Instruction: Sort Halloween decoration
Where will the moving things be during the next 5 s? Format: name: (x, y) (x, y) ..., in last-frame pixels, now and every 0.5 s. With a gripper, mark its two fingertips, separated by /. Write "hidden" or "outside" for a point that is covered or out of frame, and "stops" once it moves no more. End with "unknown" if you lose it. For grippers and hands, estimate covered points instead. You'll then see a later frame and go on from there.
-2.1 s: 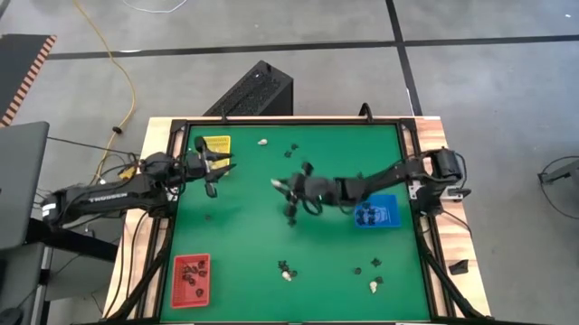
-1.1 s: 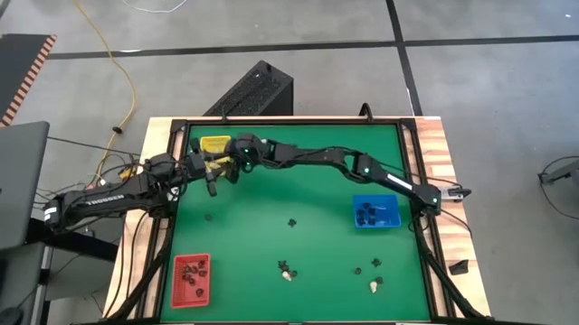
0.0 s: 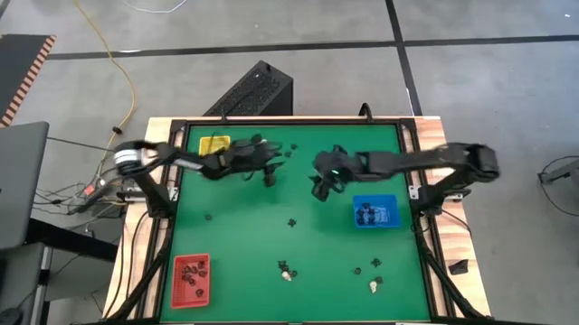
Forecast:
black toy spider: (288, 154) (288, 154) (288, 154) (288, 154) hidden (339, 209) (358, 215) hidden (366, 214) hidden (366, 214)
robot's left gripper: (283, 154)/(285, 160) (290, 147)/(294, 152) (287, 151)/(291, 156) (288, 154)/(290, 156) (297, 159)/(297, 160) (324, 203)/(324, 204) (367, 214)/(367, 216) (366, 205)/(365, 214) (295, 174)/(295, 183) (276, 189)/(275, 199) (269, 191)/(268, 201)
robot's right gripper: (310, 177)/(315, 167) (322, 193)/(327, 182) (322, 192)/(327, 181) (322, 192)/(326, 181) (321, 192)/(326, 181) (324, 197)/(329, 185) (346, 189)/(352, 176) (350, 186)/(356, 174) (355, 191)/(360, 178) (359, 258)/(363, 248) (356, 284)/(363, 278)

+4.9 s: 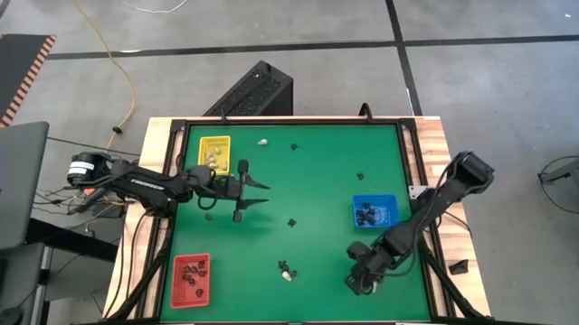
robot's left gripper: (270, 189)/(268, 199) (269, 192)/(268, 202) (269, 192)/(268, 202) (269, 192)/(268, 202) (267, 192)/(266, 202) (241, 199)/(239, 208) (216, 167)/(216, 177) (214, 165)/(214, 175) (225, 174)/(224, 182) (238, 190)/(238, 199) (231, 234)/(230, 243)
robot's right gripper: (357, 287)/(365, 281) (355, 274)/(362, 267) (355, 276)/(361, 267) (356, 275)/(359, 269) (321, 265)/(323, 259) (246, 264)/(245, 257) (203, 267)/(201, 260) (205, 272)/(202, 257) (254, 258)/(247, 244) (297, 210)/(297, 197) (298, 246)/(300, 236)

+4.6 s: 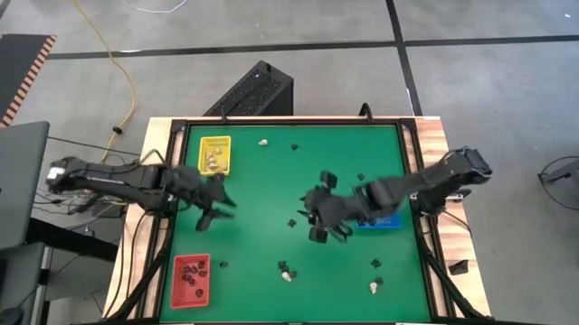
round black ornament: (223, 265) hidden hidden hidden hidden hidden hidden hidden hidden hidden (184, 292)
robot's left gripper: (237, 208)/(235, 217) (232, 239)/(231, 248) (229, 255)/(229, 264) (224, 260)/(225, 270) (225, 261)/(225, 270) (223, 263)/(223, 269) (233, 267)/(232, 272) (195, 276)/(195, 280) (193, 273)/(193, 281) (211, 262)/(210, 272) (266, 265)/(264, 273)
robot's right gripper: (298, 211)/(301, 199) (299, 253)/(301, 243) (298, 245)/(300, 235) (296, 238)/(298, 228) (294, 234)/(296, 223) (294, 231)/(296, 221) (294, 232)/(296, 221) (296, 239)/(297, 228) stops

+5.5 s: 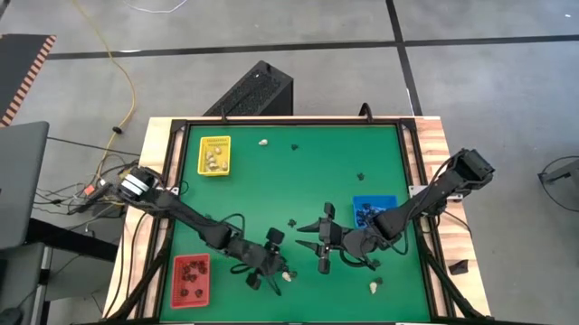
black toy spider: (281, 265) hidden (274, 222) (273, 218) (273, 217) (273, 217) (273, 217) (273, 217) (273, 217) (273, 217) hidden
black toy spider: (285, 268) (285, 268) (286, 268) (288, 266) (299, 252) (320, 236) (343, 225) (366, 214) (371, 212) stops
robot's left gripper: (287, 263)/(284, 270) (289, 262)/(285, 269) (290, 264)/(286, 271) (289, 265)/(289, 265) (296, 255)/(296, 255) (336, 220)/(336, 220) (367, 210)/(367, 210) (358, 195)/(357, 204) (289, 166)/(290, 176) (271, 209)/(271, 218) (298, 218)/(297, 227)
robot's right gripper: (296, 241)/(298, 230) (296, 241)/(298, 230) (296, 241)/(298, 230) (296, 241)/(298, 230) (299, 244)/(301, 233) (330, 252)/(333, 239) (333, 253)/(336, 241) (338, 259)/(340, 246) (337, 259)/(339, 246) (329, 246)/(333, 235) (315, 235)/(318, 224)

